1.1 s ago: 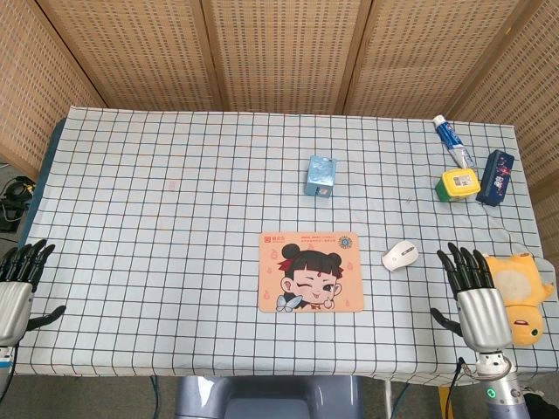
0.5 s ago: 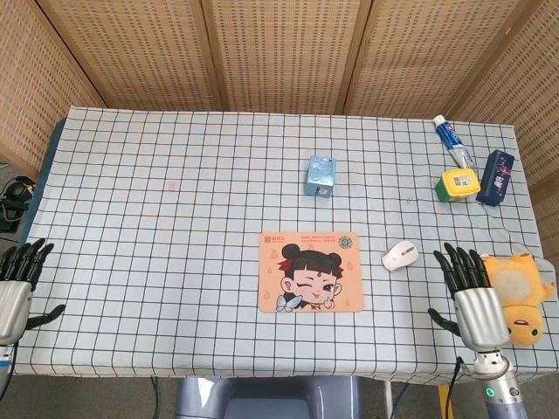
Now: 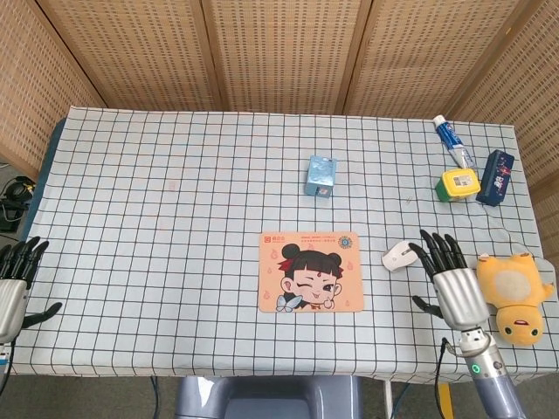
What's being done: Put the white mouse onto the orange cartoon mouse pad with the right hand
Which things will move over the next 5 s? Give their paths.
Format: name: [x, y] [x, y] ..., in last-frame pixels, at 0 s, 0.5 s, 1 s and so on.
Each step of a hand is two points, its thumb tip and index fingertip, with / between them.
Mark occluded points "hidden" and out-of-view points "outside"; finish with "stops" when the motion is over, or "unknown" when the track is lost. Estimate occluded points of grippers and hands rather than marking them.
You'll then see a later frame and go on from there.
white computer mouse: [400, 256] [400, 256] [400, 256] [400, 256] [400, 256] [395, 253] [369, 248] [324, 246] [302, 253] [296, 265] [301, 268]
right robot hand: [413, 298]/[410, 244] [401, 281]/[390, 239] [400, 273]/[388, 235] [402, 273]/[389, 236] [401, 272]/[387, 238] [394, 268]/[383, 238] [370, 264]/[358, 240] [326, 267]/[312, 248] [302, 275]/[288, 261] [292, 286]/[279, 276] [296, 289]/[282, 280]

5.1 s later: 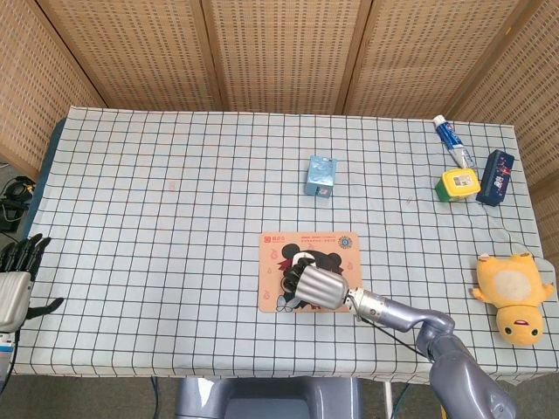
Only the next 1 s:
right robot hand: [297, 289]/[284, 280] [300, 283]/[284, 271] [306, 278]/[286, 256]

